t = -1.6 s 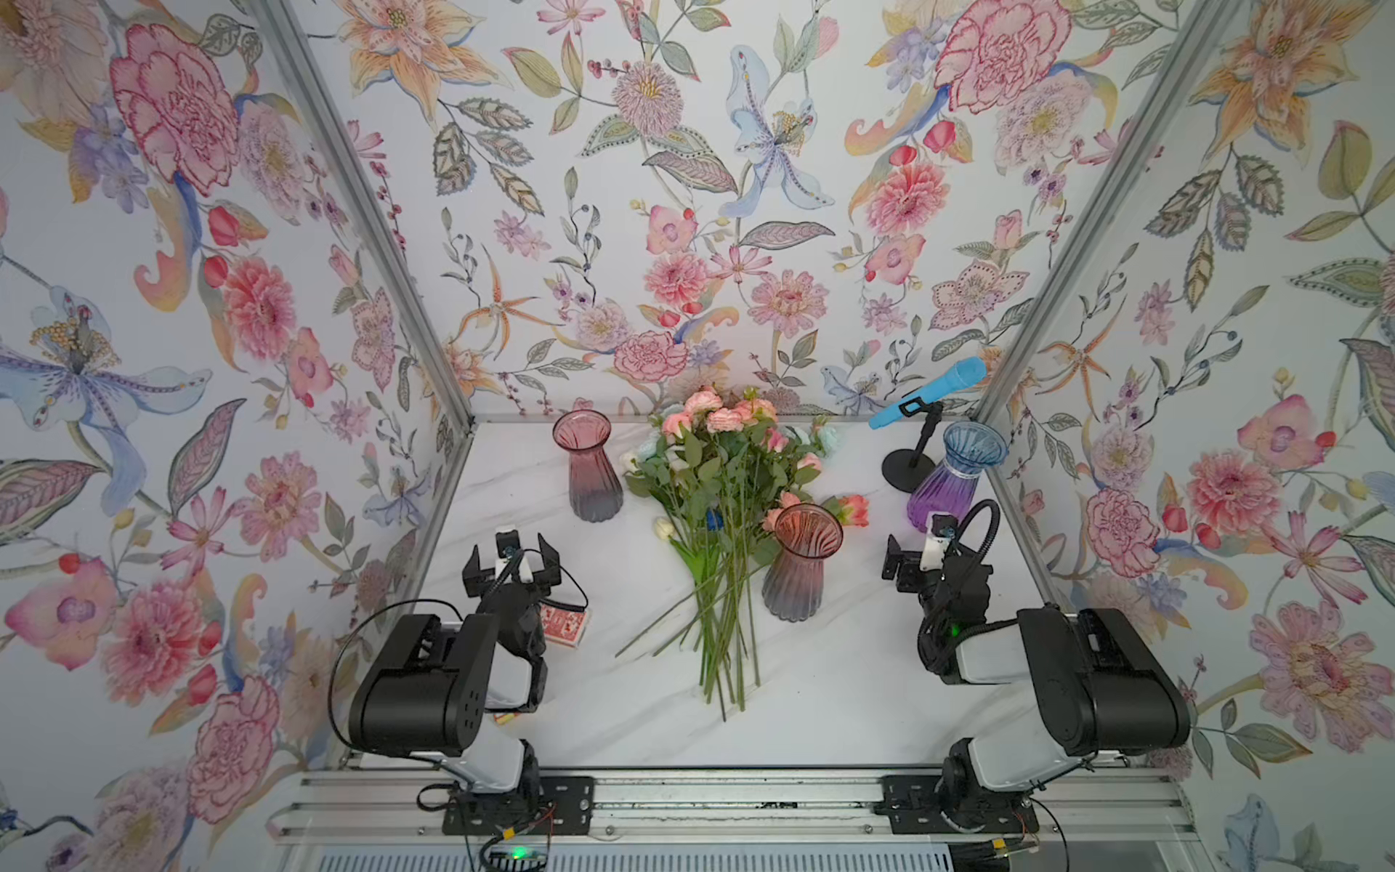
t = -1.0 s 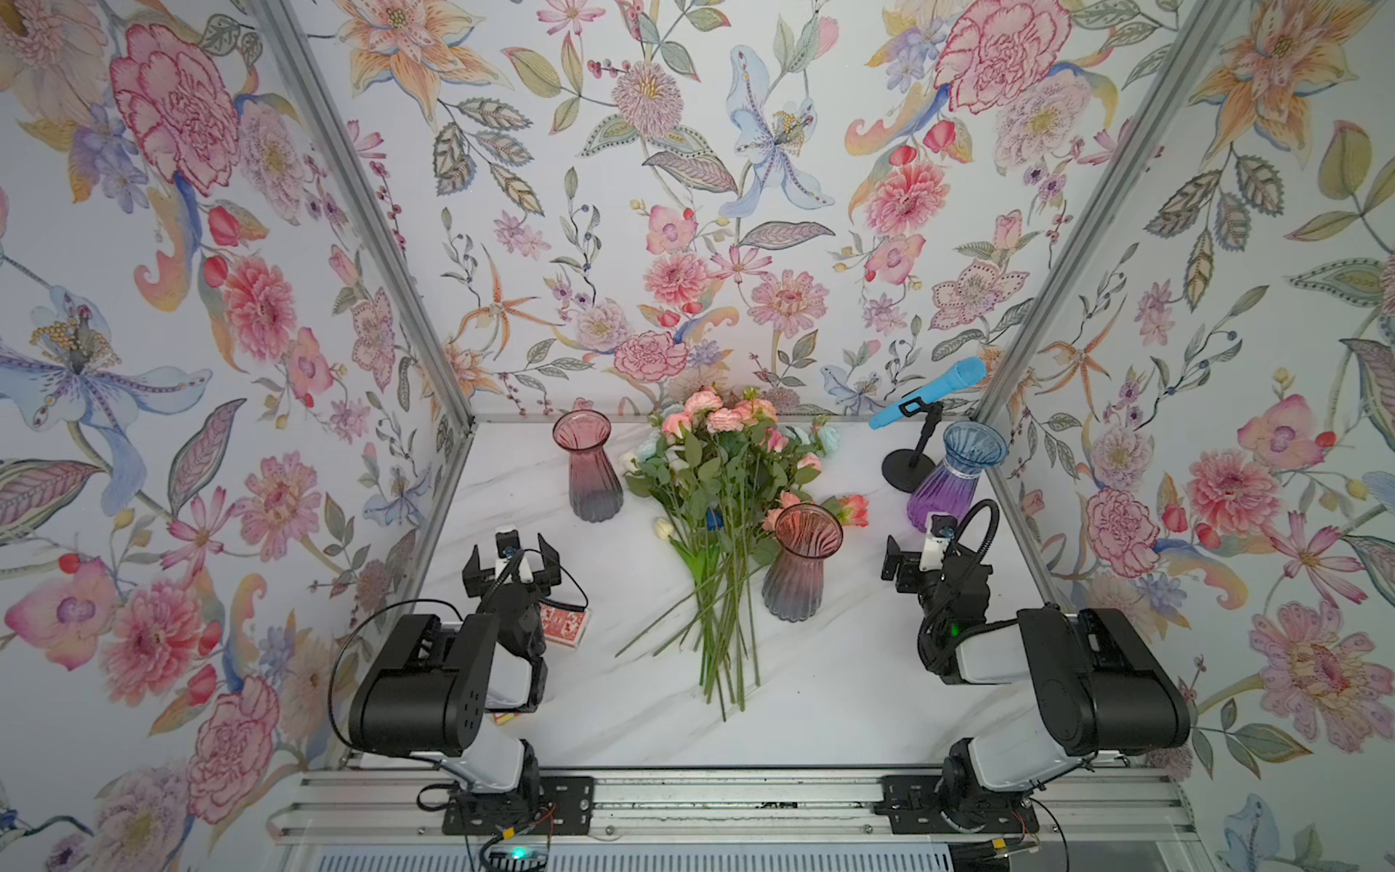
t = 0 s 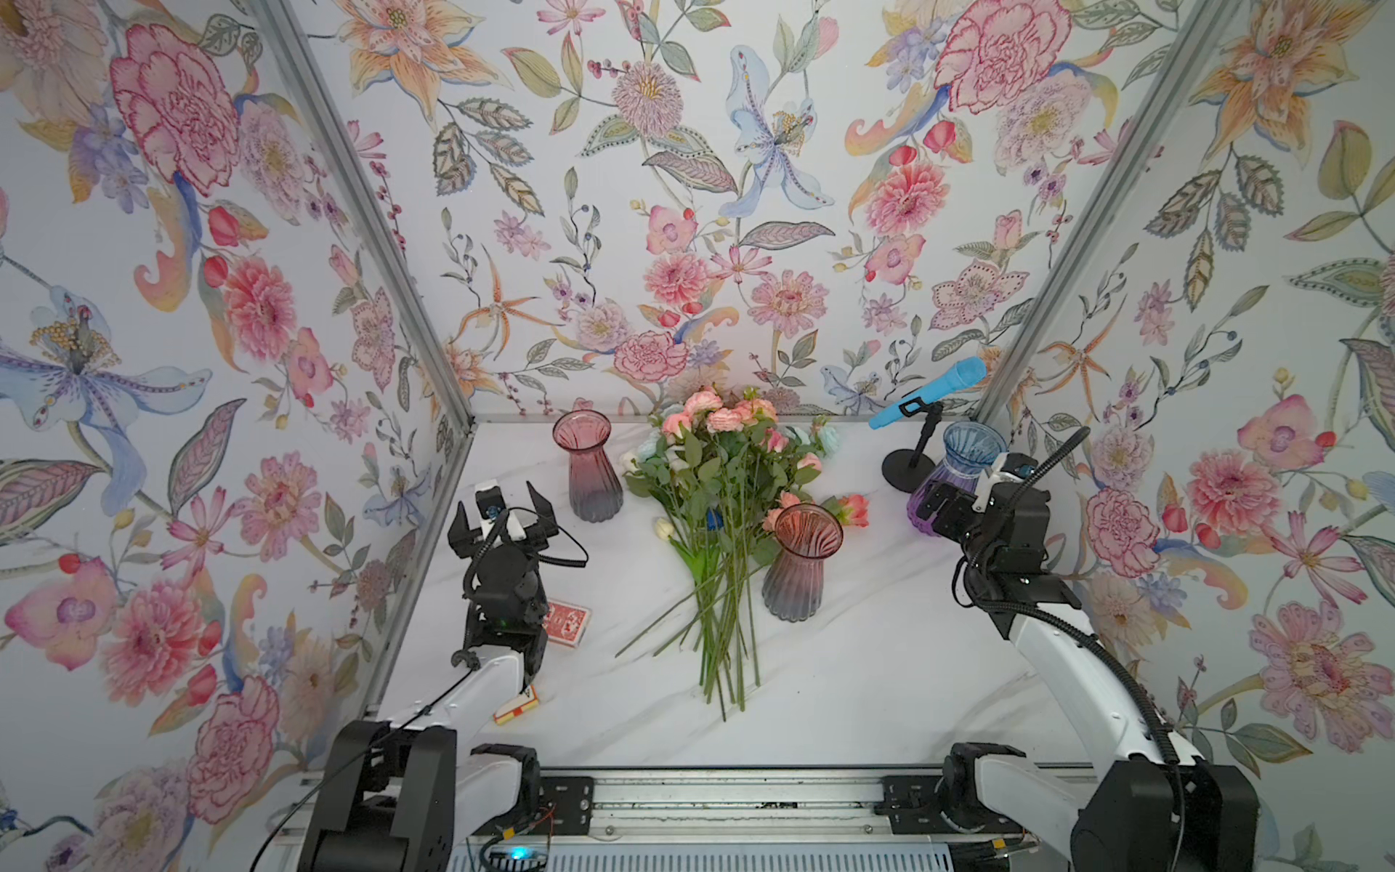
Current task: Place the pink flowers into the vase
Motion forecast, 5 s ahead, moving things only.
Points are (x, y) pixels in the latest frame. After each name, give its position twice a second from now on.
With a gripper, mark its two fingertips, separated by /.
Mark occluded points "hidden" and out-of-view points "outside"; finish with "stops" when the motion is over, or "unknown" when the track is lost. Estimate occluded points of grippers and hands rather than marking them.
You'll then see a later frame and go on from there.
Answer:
pink ribbed glass vase: (800, 562) (800, 562) (800, 562) (800, 562) (797, 561) (803, 557) (817, 552) (831, 549) (846, 549) stops
robot's left gripper: (466, 503)/(529, 485) (568, 453)/(631, 467) (610, 429)/(667, 454) (619, 432)/(676, 460) (623, 438)/(680, 468) (626, 441)/(683, 472) (626, 441)/(682, 472) (629, 441)/(684, 472) (634, 437)/(690, 467) (629, 426)/(686, 452) (632, 423)/(689, 445)
robot's right gripper: (929, 483)/(983, 507) (847, 492)/(901, 497) (814, 525)/(862, 528) (805, 528)/(846, 527) (798, 529)/(825, 527) (807, 532)/(814, 531) (816, 529)/(822, 529) (870, 533)/(875, 534) (875, 531)/(880, 532) (872, 515)/(888, 519) (866, 490)/(916, 502)

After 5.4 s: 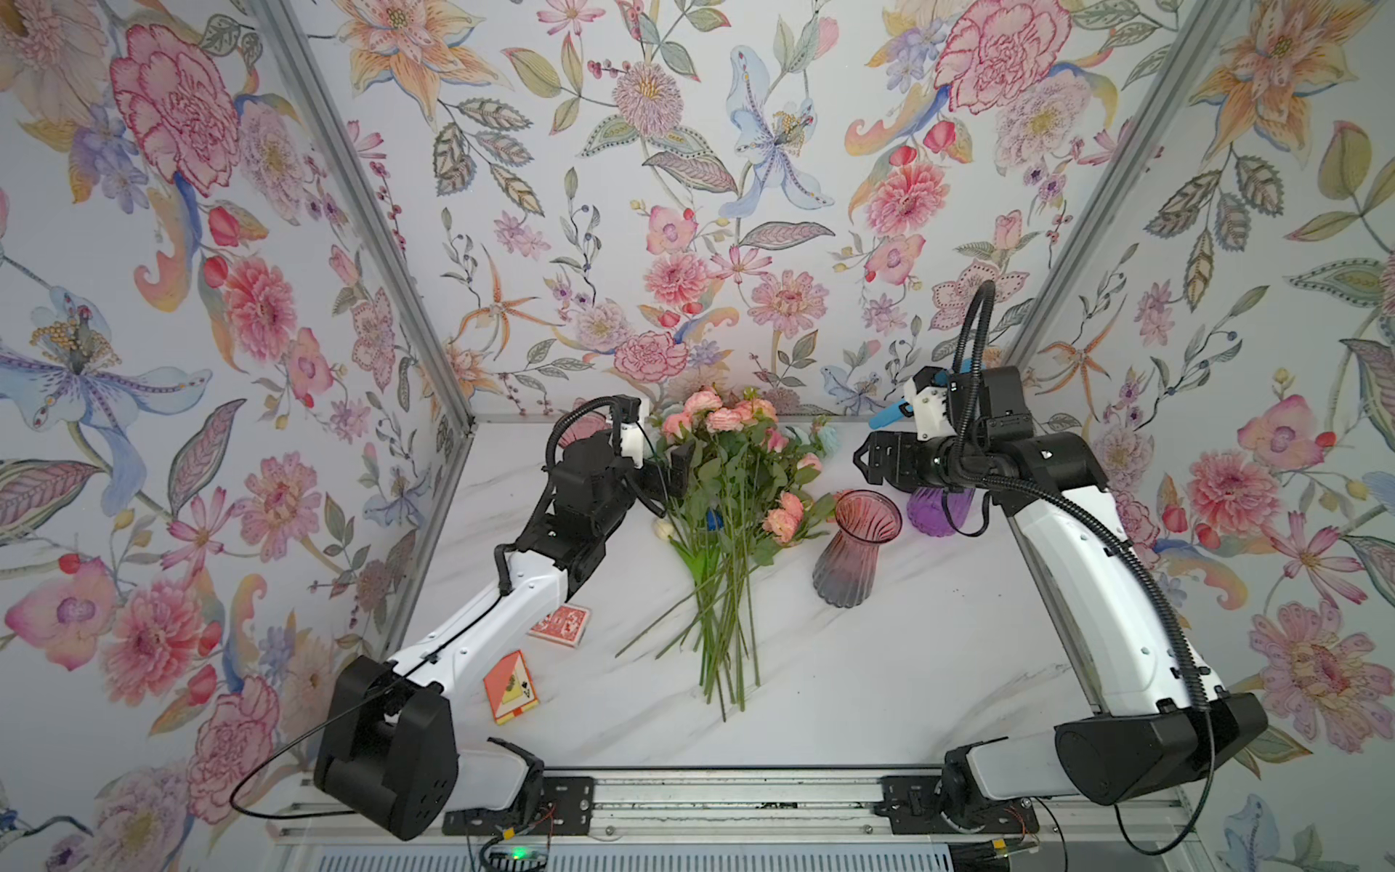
pale pink two-bloom flower stem: (717, 497) (717, 497) (717, 497) (717, 497) (717, 497) (717, 497) (731, 481) (730, 428) (723, 386) (717, 369) (715, 362)
robot's left gripper: (640, 429)/(695, 444) (687, 457)/(735, 466) (711, 477)/(755, 477) (713, 489)/(750, 486) (725, 497)/(749, 495) (735, 502)/(743, 502) (744, 495)/(748, 495) (741, 426)/(745, 426) (741, 354)/(744, 355) (739, 363)/(741, 364) (737, 369)/(740, 369)
robot's right gripper: (855, 458)/(913, 460) (817, 454)/(873, 448) (836, 472)/(892, 468) (843, 472)/(899, 469) (843, 477)/(899, 474) (845, 478)/(900, 474) (843, 478)/(898, 474) (815, 488)/(868, 481) (779, 475)/(827, 466) (742, 448)/(789, 433) (724, 431)/(760, 419)

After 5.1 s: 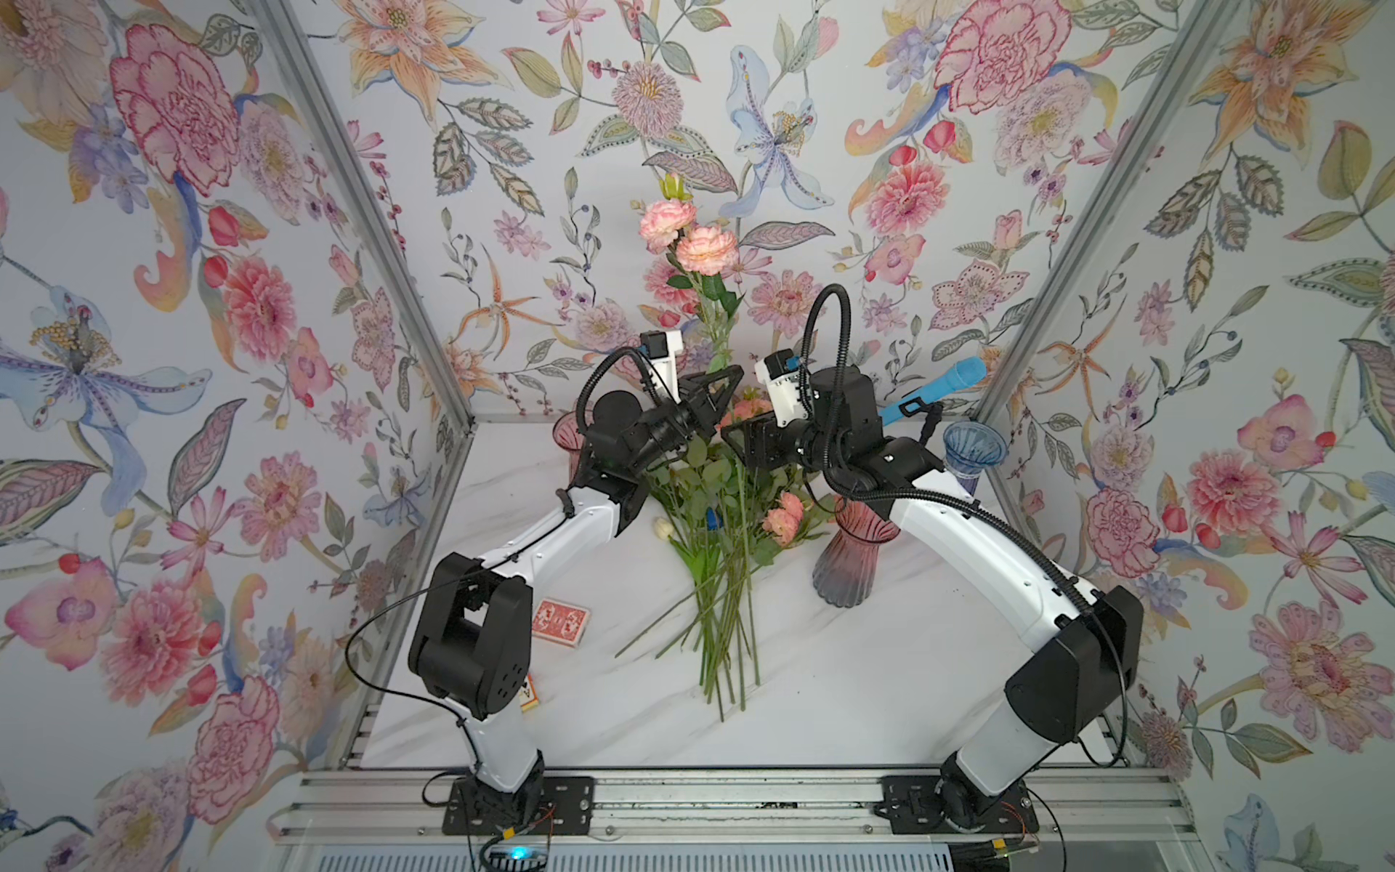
pale pink two-bloom flower stem: (715, 362) (711, 371) (712, 373) (773, 320) (874, 231) (1081, 179) (1101, 214) (1042, 286) (1026, 326) (1015, 337) (1016, 338)
robot's left gripper: (738, 368)/(740, 369) (735, 380)/(737, 381) (734, 380)/(736, 380) (694, 369)/(730, 376) (686, 387)/(732, 398) (708, 396)/(759, 421) (706, 391)/(758, 420) (704, 389)/(756, 419) (692, 374)/(746, 402) (701, 388)/(753, 417) (712, 415)/(763, 443)
robot's right gripper: (722, 432)/(754, 421) (718, 419)/(736, 413) (716, 424)/(720, 422) (748, 420)/(751, 419) (832, 341)/(835, 340) (1019, 260)/(1022, 260) (1057, 292)/(1061, 292) (1012, 355)/(1016, 355) (993, 393)/(995, 393) (987, 400)/(1002, 402) (976, 400)/(1022, 408)

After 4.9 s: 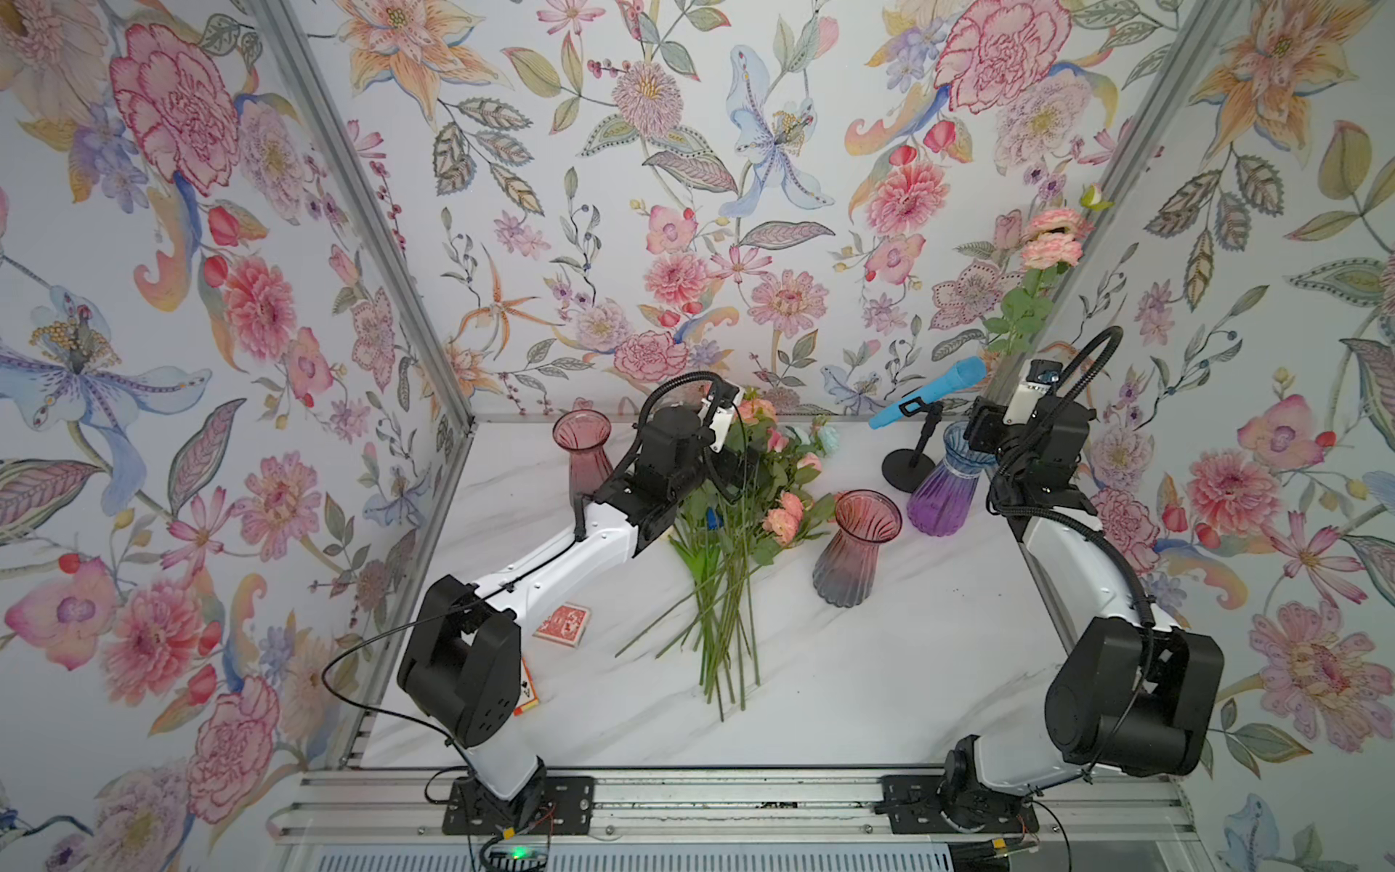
peach-pink two-bloom flower stem: (745, 493) (745, 493) (745, 493) (745, 493) (745, 493) (745, 493) (747, 487) (750, 474) (753, 460) (763, 404) (787, 379)
robot's left gripper: (711, 413)/(762, 441) (711, 429)/(762, 457) (733, 439)/(781, 464) (738, 481)/(776, 483) (742, 483)/(771, 479) (740, 495)/(766, 490) (742, 503)/(761, 500) (749, 502)/(754, 501) (754, 475)/(756, 475) (755, 394)/(757, 395) (783, 416)/(785, 417)
robot's right gripper: (977, 400)/(1019, 407) (966, 403)/(1029, 415) (910, 421)/(974, 425) (850, 435)/(910, 423) (835, 439)/(892, 423) (833, 440)/(891, 424) (830, 442)/(888, 425) (828, 444)/(886, 427) (823, 448)/(880, 429) (813, 435)/(868, 421) (787, 397)/(825, 389)

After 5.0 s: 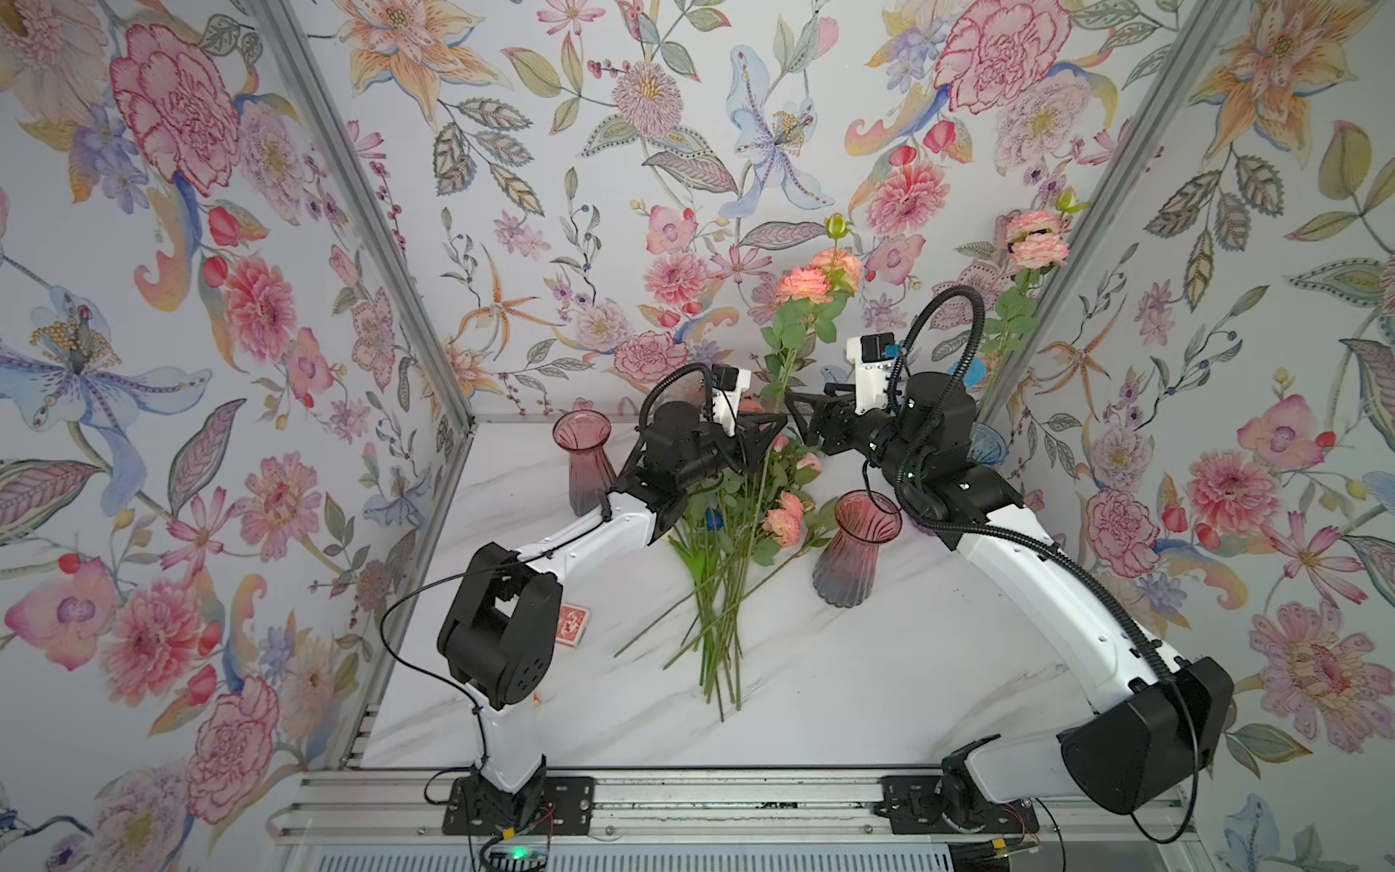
peach-pink two-bloom flower stem: (787, 379) (789, 375) (791, 371) (826, 350) (945, 266) (1173, 209) (1165, 249) (1098, 297) (1044, 338) (1040, 333) (1034, 330)
robot's left gripper: (783, 416)/(785, 417) (789, 417)/(791, 418) (794, 421)/(797, 422) (779, 421)/(801, 434) (755, 414)/(799, 442) (752, 415)/(797, 443) (750, 422)/(795, 450) (746, 429)/(791, 458) stops
robot's right gripper: (787, 397)/(825, 389) (777, 385)/(803, 380) (773, 386)/(779, 384) (791, 373)/(794, 372) (873, 301)/(876, 301) (1102, 237)/(1108, 237) (1122, 270)/(1128, 271) (1053, 317)/(1057, 318) (1007, 359)/(1012, 360) (990, 379)/(1004, 382) (981, 384)/(1013, 393)

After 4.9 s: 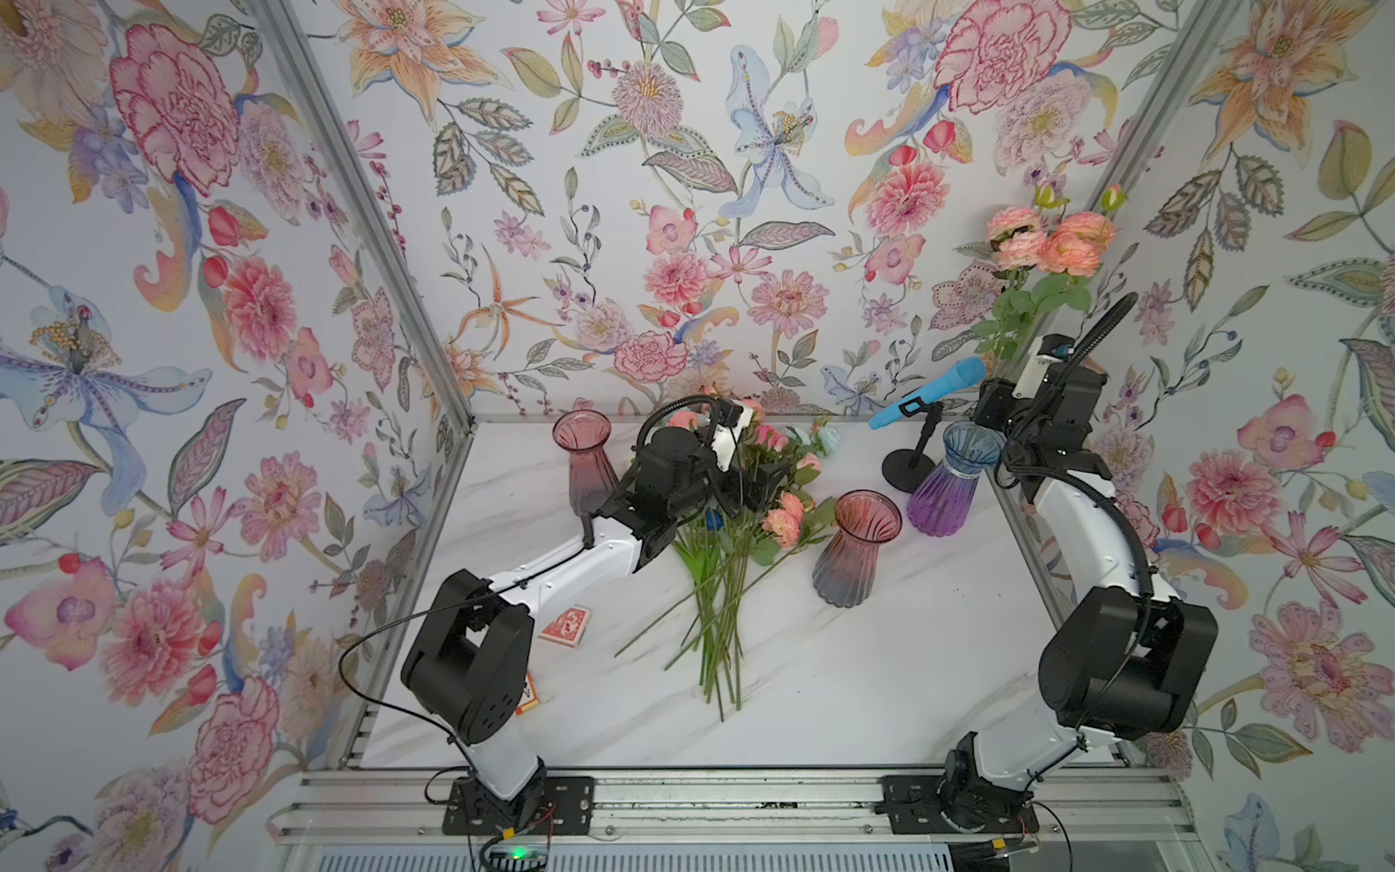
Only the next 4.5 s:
coral pink single rose: (774, 567) (774, 567) (774, 567) (774, 567) (774, 567) (774, 567) (768, 562) (759, 496) (752, 420) (752, 397)
robot's left gripper: (744, 437)/(789, 467) (738, 437)/(785, 462) (736, 487)/(779, 508) (763, 532)/(794, 559) (763, 548)/(783, 567) (768, 556)/(780, 567) (777, 560)/(779, 563) (769, 512)/(771, 514) (746, 420)/(748, 421) (747, 412)/(749, 413)
robot's right gripper: (983, 383)/(1008, 390) (983, 372)/(1043, 390) (919, 380)/(979, 388) (921, 398)/(981, 406) (919, 400)/(978, 407) (919, 400)/(978, 407) (917, 401)/(975, 408) (892, 405)/(947, 410) (829, 397)/(878, 396) (769, 391)/(805, 392)

